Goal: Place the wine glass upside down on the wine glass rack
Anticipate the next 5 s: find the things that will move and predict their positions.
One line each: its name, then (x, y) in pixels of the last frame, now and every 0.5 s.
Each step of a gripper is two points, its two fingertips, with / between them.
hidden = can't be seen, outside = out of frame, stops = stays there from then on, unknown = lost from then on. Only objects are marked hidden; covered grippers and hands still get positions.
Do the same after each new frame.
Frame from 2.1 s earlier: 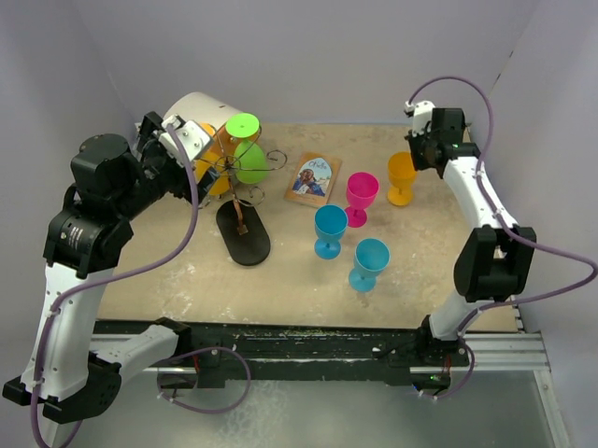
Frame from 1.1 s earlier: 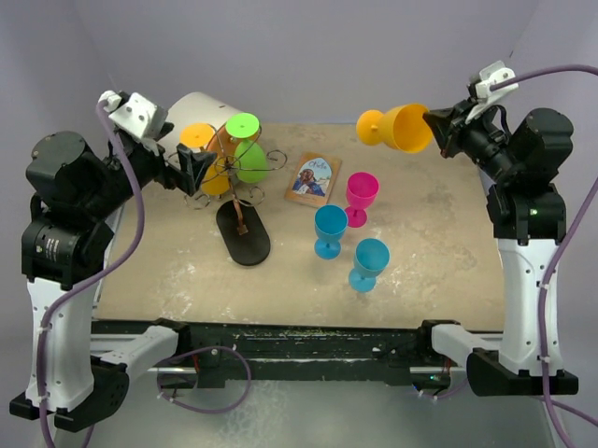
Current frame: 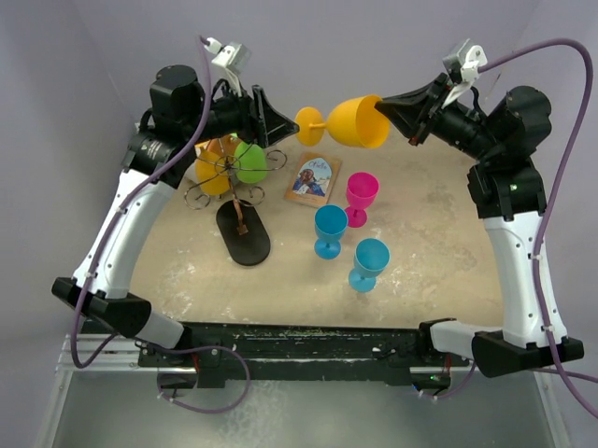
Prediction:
orange plastic wine glass: (346, 122) (346, 124) (347, 126) (334, 124) (297, 112) (254, 103) (227, 155) (204, 210) (199, 204) (194, 199) (190, 193)
robot's left gripper: (281, 117)/(298, 126) (299, 121)/(305, 123) (303, 126)/(306, 127) (302, 128)/(302, 128) (252, 104)/(252, 104) (197, 83)/(197, 83) (184, 138)/(184, 138) (163, 179)/(163, 179) (146, 191)/(146, 191) (161, 174)/(161, 174) (176, 160)/(176, 160)
robot's right gripper: (377, 101)/(377, 101) (377, 103)/(377, 103) (377, 104)/(377, 103) (373, 112)/(379, 105) (382, 141)/(407, 107) (382, 155)/(408, 127) (373, 189)/(394, 164) (375, 192)/(397, 166) stops

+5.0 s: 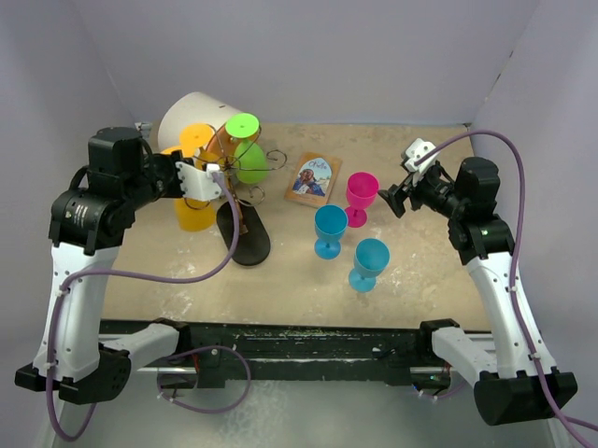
robot's left gripper: (175, 160)/(175, 160) (186, 158)/(186, 158) (176, 151)/(176, 152) (171, 153)/(171, 153) (169, 155)/(169, 155) (170, 164)/(171, 165) (173, 166)/(173, 167) (173, 168)/(173, 169) (179, 167)/(180, 173) (178, 166)/(181, 180) (172, 164)/(178, 200)

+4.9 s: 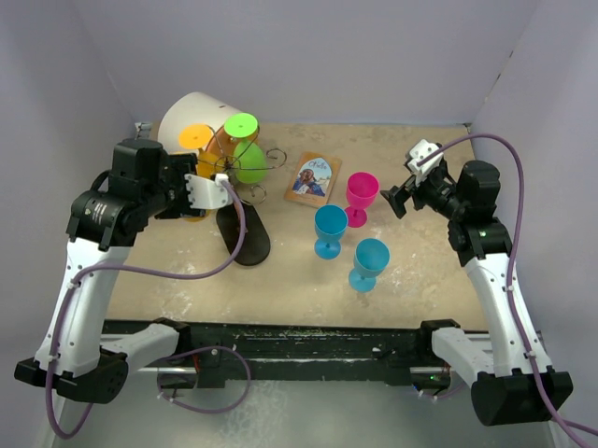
pink plastic wine glass: (361, 198) (361, 198) (361, 198) (361, 198) (361, 198) (361, 198) (370, 192) (386, 180) (395, 151) (371, 146) (348, 154)
robot's left gripper: (174, 164)/(180, 196) (157, 151)/(167, 192) (140, 118)/(179, 155) (147, 116)/(189, 150) (144, 114)/(187, 149) (141, 113)/(184, 148) (140, 113)/(183, 148) (139, 114)/(183, 148) (167, 117)/(208, 154) (207, 108)/(240, 139) (239, 123)/(261, 139)
robot's right gripper: (381, 190)/(409, 162) (382, 190)/(409, 162) (381, 184)/(408, 163) (377, 174)/(397, 161) (370, 179)/(378, 173) (370, 181)/(373, 178) (375, 176)/(375, 176) (399, 165)/(400, 165) (419, 138)/(419, 138) (398, 126)/(399, 125) (381, 133)/(382, 132)

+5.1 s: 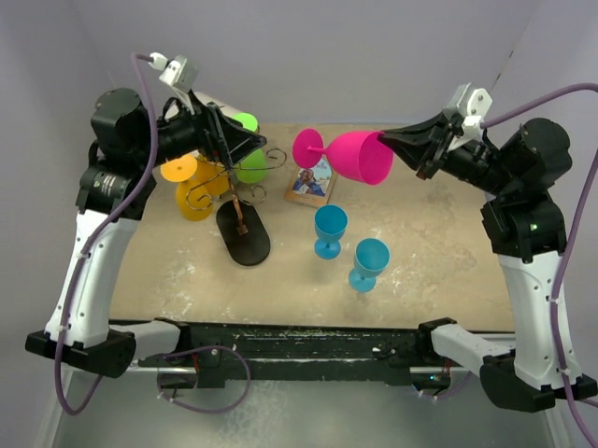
pink plastic wine glass: (346, 155) (348, 155) (349, 157) (349, 160) (332, 151) (315, 142) (300, 128) (287, 112) (285, 123) (287, 144) (281, 157)
robot's left gripper: (244, 124)/(265, 138) (286, 137)/(304, 147) (300, 142)/(308, 146) (309, 146)/(310, 146) (310, 145)/(310, 145) (278, 127)/(278, 127) (235, 105)/(235, 105) (226, 83)/(226, 83) (262, 91)/(262, 91) (277, 117)/(277, 117) (269, 130)/(269, 130)
robot's right gripper: (380, 132)/(380, 132) (378, 132)/(379, 131) (380, 136)/(381, 136) (380, 138)/(381, 137) (379, 148)/(386, 137) (386, 170)/(412, 132) (375, 196)/(398, 165) (377, 209)/(402, 185) (385, 207)/(412, 186) stops

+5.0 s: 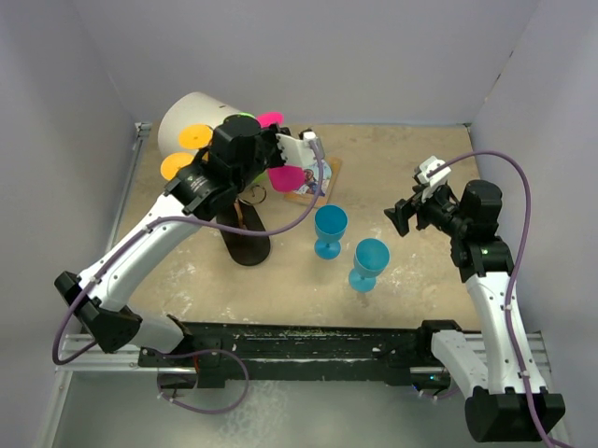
pink plastic wine glass: (282, 156) (275, 166) (273, 177) (270, 187) (275, 190) (281, 188) (286, 185) (285, 181) (281, 178) stops
robot's left gripper: (270, 129)/(270, 129) (265, 139)/(265, 139) (266, 149)/(266, 149) (265, 159)/(265, 159) (271, 163)/(271, 163) (277, 162)/(277, 162) (282, 158)/(282, 158) (279, 152)/(279, 152) (275, 153)/(275, 153) (274, 155)/(274, 156) (273, 156)/(273, 159)
robot's right gripper: (385, 209)/(412, 188) (387, 209)/(413, 187) (388, 209)/(415, 187) (388, 208)/(416, 187) (389, 208)/(416, 186) (389, 208)/(417, 186) (390, 208)/(418, 187) (390, 208)/(418, 187) (393, 208)/(424, 186) (396, 206)/(427, 185) (396, 204)/(428, 184)

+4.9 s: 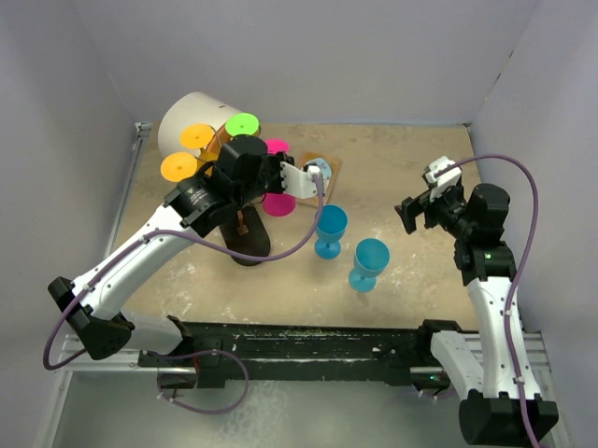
blue plastic wine glass: (369, 264) (369, 264) (369, 264) (369, 264) (369, 264) (369, 264) (369, 264) (392, 225) (392, 168) (365, 143) (348, 144)
robot's left gripper: (273, 156)/(273, 157) (272, 157)/(272, 162) (266, 154)/(267, 161) (257, 149)/(261, 165) (223, 122)/(247, 161) (216, 116)/(243, 155) (214, 116)/(241, 154) (213, 119)/(240, 157) (220, 119)/(249, 159) (262, 108)/(291, 142) (290, 123)/(312, 141)
robot's right gripper: (396, 205)/(428, 185) (397, 204)/(428, 184) (398, 204)/(429, 183) (393, 212)/(421, 188) (379, 238)/(392, 210) (372, 244)/(379, 226) (374, 242)/(376, 237) (396, 212)/(396, 212) (411, 151)/(411, 150) (392, 126)/(392, 126) (378, 124)/(379, 124)

